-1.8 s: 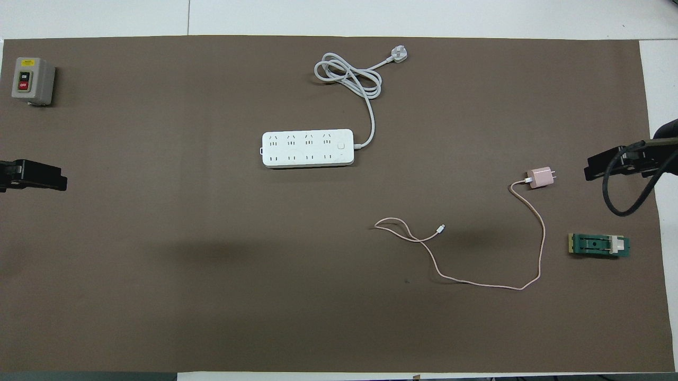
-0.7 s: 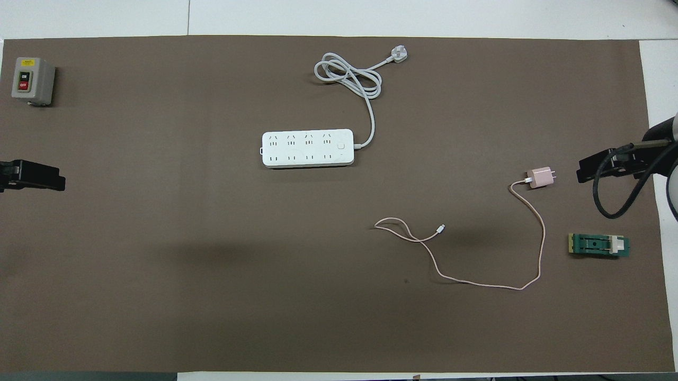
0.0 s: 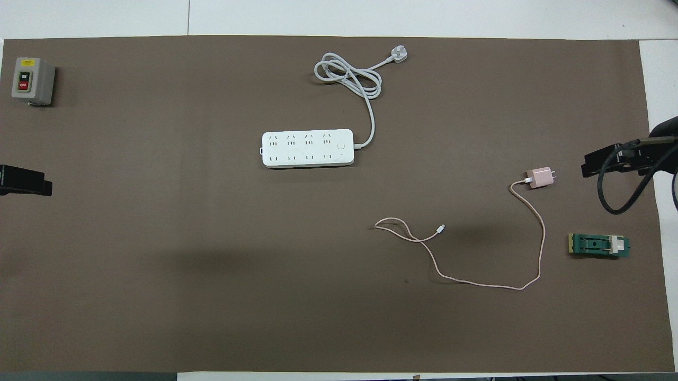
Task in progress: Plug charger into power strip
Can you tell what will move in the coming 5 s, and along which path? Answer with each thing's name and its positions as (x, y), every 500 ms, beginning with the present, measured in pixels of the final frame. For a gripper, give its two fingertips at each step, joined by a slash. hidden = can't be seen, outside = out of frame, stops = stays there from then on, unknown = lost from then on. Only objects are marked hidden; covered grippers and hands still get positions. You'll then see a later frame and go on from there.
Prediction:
robot's left gripper: (43, 188)/outside (50, 190)/outside (43, 192)/outside (43, 193)/outside (62, 190)/(10, 194) (120, 185)/(92, 196) (163, 183)/(162, 200) (184, 211)/(191, 216) (245, 182)/(257, 187) (290, 137)/(300, 144) (309, 135)/(313, 143)
robot's right gripper: (639, 169)/(586, 170) (640, 183)/(589, 174) (624, 200)/(587, 168) (602, 193)/(587, 149) (606, 191)/(595, 146) (604, 190)/(593, 146) (598, 181)/(590, 140) (588, 183)/(578, 143) (571, 182)/(559, 143) (550, 180)/(539, 142) (545, 195)/(537, 159)

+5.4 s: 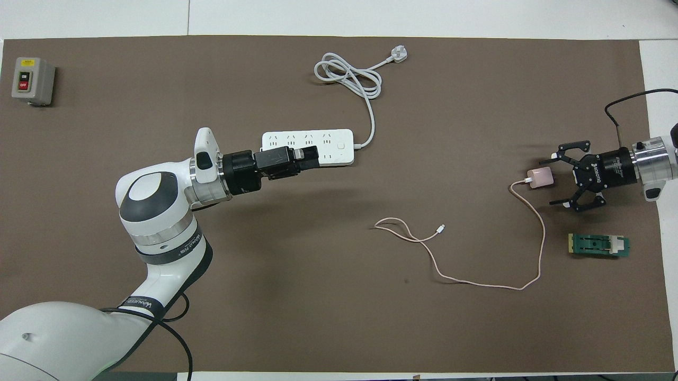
pink charger with cable: (540, 178) (540, 178) (540, 178) (540, 178) (541, 179) (541, 179) (534, 165) (502, 143) (444, 137) (386, 138) (364, 160)
robot's left gripper: (316, 151)/(317, 160) (328, 158)/(327, 169) (339, 159)/(338, 169) (343, 157)/(342, 168) (342, 156)/(341, 167) (342, 156)/(341, 167) (342, 156)/(340, 166) stops
robot's right gripper: (549, 201)/(539, 165) (551, 196)/(541, 160) (549, 196)/(539, 160) (549, 196)/(538, 161) (548, 197)/(537, 163) (541, 189)/(536, 172) (538, 174)/(533, 155) (502, 153)/(496, 131) (438, 150)/(435, 128) (383, 150)/(383, 128) (362, 176)/(362, 153)

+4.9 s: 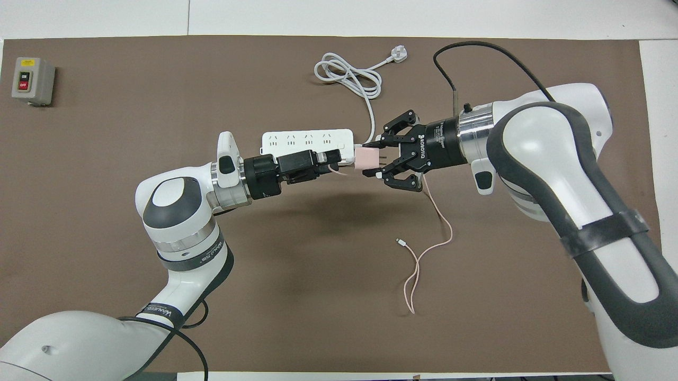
pink charger with cable: (368, 159) (346, 169) (346, 169) (347, 171) stops
robot's left gripper: (339, 153)/(336, 163) (340, 152)/(338, 161) (339, 151)/(335, 158) (342, 153)/(337, 159) (344, 154)/(338, 160) (344, 154)/(338, 160) (344, 153)/(338, 158) (346, 162)/(340, 167) (347, 165)/(342, 170) (349, 170)/(343, 174) (351, 170)/(346, 174)
robot's right gripper: (365, 173)/(365, 150) (344, 182)/(345, 159) (345, 180)/(346, 157) (346, 183)/(346, 160) stops

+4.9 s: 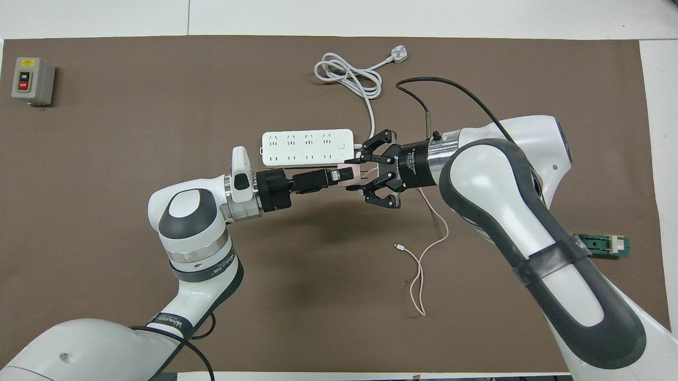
pink charger with cable: (349, 175) (350, 174) (350, 174) (351, 173) (347, 169) (331, 151) (307, 138) (278, 134) (232, 117) (203, 103) (116, 152)
robot's left gripper: (351, 171)/(345, 175) (353, 170)/(350, 172) (353, 170)/(350, 172) (354, 170)/(351, 172) (350, 167)/(348, 169) (326, 140)/(322, 142) (297, 129)/(292, 132) (273, 130)/(265, 132) (236, 114)/(227, 114) (200, 102)/(189, 103) (117, 148)/(101, 150)
robot's right gripper: (349, 187)/(348, 164) (350, 185)/(349, 162) (350, 185)/(348, 162) (353, 193)/(351, 155) (359, 194)/(354, 150) (394, 183)/(379, 139) (448, 170)/(418, 134) (527, 164)/(493, 131) (574, 164)/(527, 153) (625, 175)/(571, 168) (645, 165)/(592, 161)

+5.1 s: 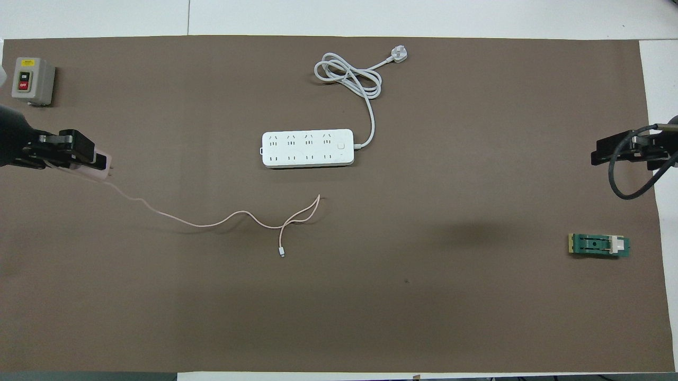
pink charger with cable: (93, 165) (64, 176) (53, 178) (33, 172) (15, 159) hidden hidden (44, 148) (96, 157) (175, 168) (197, 159)
robot's left gripper: (100, 162)/(83, 165) (65, 175)/(46, 179) (53, 171)/(34, 179) (32, 171)/(14, 182) (19, 150)/(5, 165) outside outside (37, 137)/(39, 155) (140, 161)/(140, 178) (173, 158)/(172, 174) (195, 145)/(194, 161)

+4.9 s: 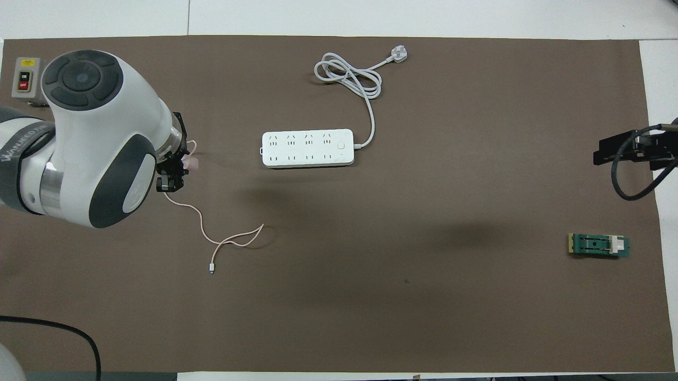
pink charger with cable: (189, 164) (218, 145) hidden hidden hidden hidden hidden hidden hidden hidden hidden
robot's left gripper: (190, 152)/(189, 168) (214, 138)/(212, 153) (247, 128)/(246, 142) (254, 126)/(253, 139) (272, 134)/(272, 147) (270, 147)/(270, 160) (270, 149)/(269, 162) (271, 149)/(270, 162) (271, 150)/(270, 163) stops

